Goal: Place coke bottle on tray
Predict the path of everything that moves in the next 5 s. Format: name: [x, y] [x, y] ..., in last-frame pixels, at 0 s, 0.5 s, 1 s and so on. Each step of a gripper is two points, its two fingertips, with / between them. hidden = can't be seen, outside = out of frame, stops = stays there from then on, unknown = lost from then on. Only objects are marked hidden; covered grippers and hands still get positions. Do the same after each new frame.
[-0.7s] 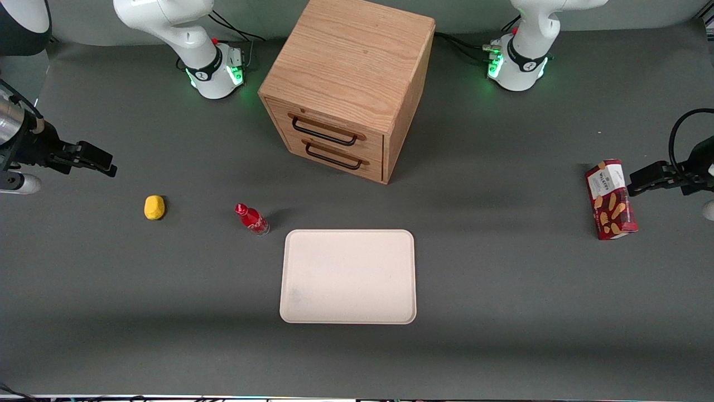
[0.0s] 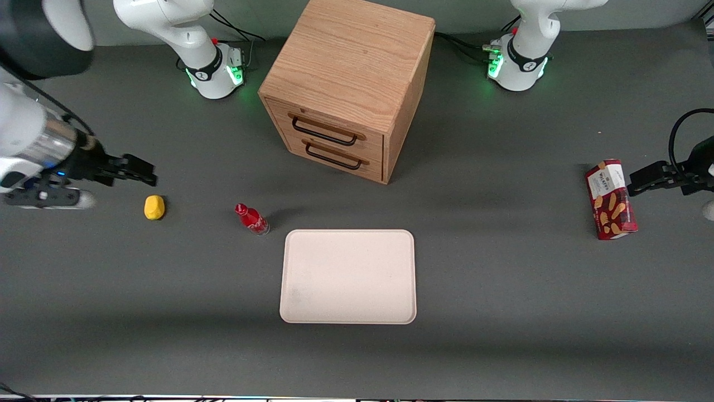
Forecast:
red coke bottle: [252, 219] [252, 219] [252, 219] [252, 219] [253, 219] [253, 219] [250, 221] [232, 226] [216, 241] [232, 272] [261, 295]
gripper: [115, 183]/[155, 183] [194, 214]/[231, 213] [220, 224]/[253, 223] [227, 217]/[259, 215] [235, 215]/[258, 214] [242, 215]/[253, 215] [239, 215]/[250, 214] [214, 216]/[227, 215] [195, 233]/[210, 231] [214, 267]/[228, 265] [249, 292]/[261, 289]

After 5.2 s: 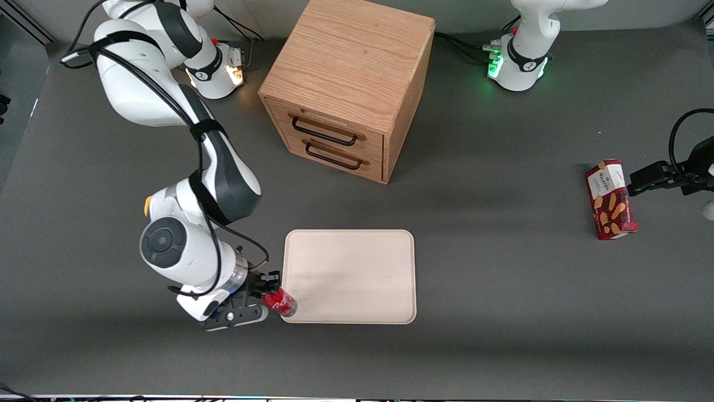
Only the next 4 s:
red coke bottle: [278, 300] [290, 297] [293, 299] stops
gripper: [263, 294]/[275, 291] [275, 291]/[287, 288] [280, 292]/[292, 289] [272, 295]/[298, 289] [267, 297]/[301, 289] [220, 278]/[258, 271] [138, 193]/[177, 194] [92, 145]/[130, 148] [83, 149]/[123, 151]

